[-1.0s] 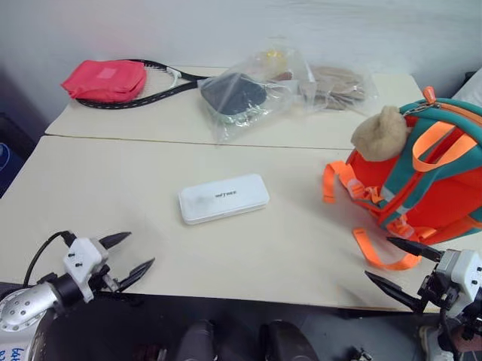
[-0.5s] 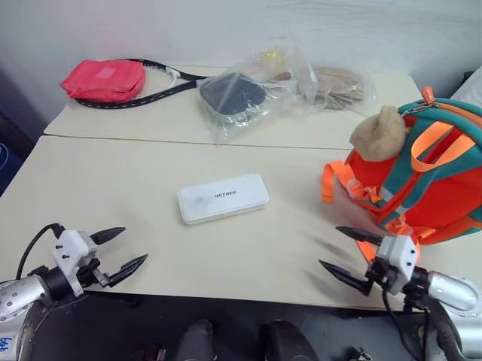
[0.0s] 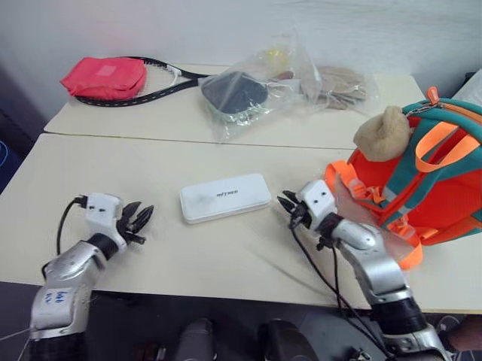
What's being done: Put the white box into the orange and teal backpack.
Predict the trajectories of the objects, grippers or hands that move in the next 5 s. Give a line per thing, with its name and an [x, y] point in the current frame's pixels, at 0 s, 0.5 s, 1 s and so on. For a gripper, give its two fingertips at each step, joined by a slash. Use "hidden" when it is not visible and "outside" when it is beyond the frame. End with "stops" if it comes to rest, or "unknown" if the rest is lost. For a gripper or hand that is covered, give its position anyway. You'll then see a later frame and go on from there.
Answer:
white box: [224, 199] [221, 199] [224, 215] [228, 218] [230, 218] [236, 217] [243, 210] [229, 196] [217, 195] [190, 172] [165, 153]
orange and teal backpack: [426, 171] [426, 171] [426, 171] [426, 171] [426, 171] [426, 171] [426, 171] [425, 171] [421, 167] [406, 168] [339, 179]
beige plush zipper charm: [380, 135] [380, 135] [380, 135] [380, 135] [380, 135] [380, 135] [380, 135] [377, 134] [369, 130] [349, 133] [265, 159]
left gripper: [142, 202]/[154, 205] [173, 196]/[177, 198] [177, 200]/[180, 203] [174, 198]/[171, 208] [185, 204]/[178, 216] [205, 212]/[196, 220] [216, 216]/[208, 221] [204, 214]/[196, 214] [195, 219]/[185, 214] [173, 199]/[163, 197] [150, 184]/[139, 185]
right gripper: [276, 196]/[282, 191] [261, 191]/[263, 187] [269, 217]/[270, 214] [274, 218]/[276, 215] [276, 220]/[278, 216] [280, 223]/[281, 220] [290, 232]/[293, 226] [334, 243]/[350, 232] [393, 212]/[430, 202] [335, 185]/[343, 183] [273, 223]/[280, 218]

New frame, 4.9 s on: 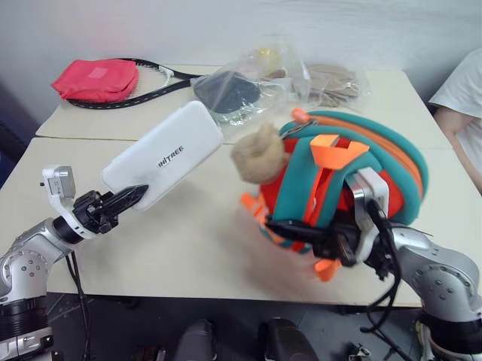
white box: [163, 156] [174, 141] [225, 155] [277, 171] hidden hidden hidden hidden hidden hidden hidden
orange and teal backpack: [340, 180] [334, 178] [336, 180] [344, 189] [346, 196] [349, 198] [348, 198] [345, 198] [337, 197] [339, 194] [343, 165]
beige plush zipper charm: [260, 155] [286, 176] [290, 180] [295, 192] [286, 190] [283, 198] [282, 202] [278, 200] [245, 179] [245, 178] [249, 152]
left gripper: [149, 185]/[139, 187] [153, 180]/[139, 177] [200, 186]/[187, 174] [249, 190]/[242, 173] [307, 187]/[304, 170] [259, 190]/[259, 156] [266, 210]/[265, 162] [282, 216]/[277, 176] [250, 190]/[244, 167] [252, 185]/[245, 169] [256, 158]/[247, 145]
right gripper: [264, 223]/[273, 219] [306, 220]/[312, 216] [306, 223]/[312, 219] [310, 236]/[316, 232] [303, 244]/[309, 240] [300, 244]/[306, 240] [299, 242]/[305, 239] [297, 241]/[303, 237] [295, 240]/[301, 236] [297, 238]/[303, 235] [329, 178]/[335, 176]

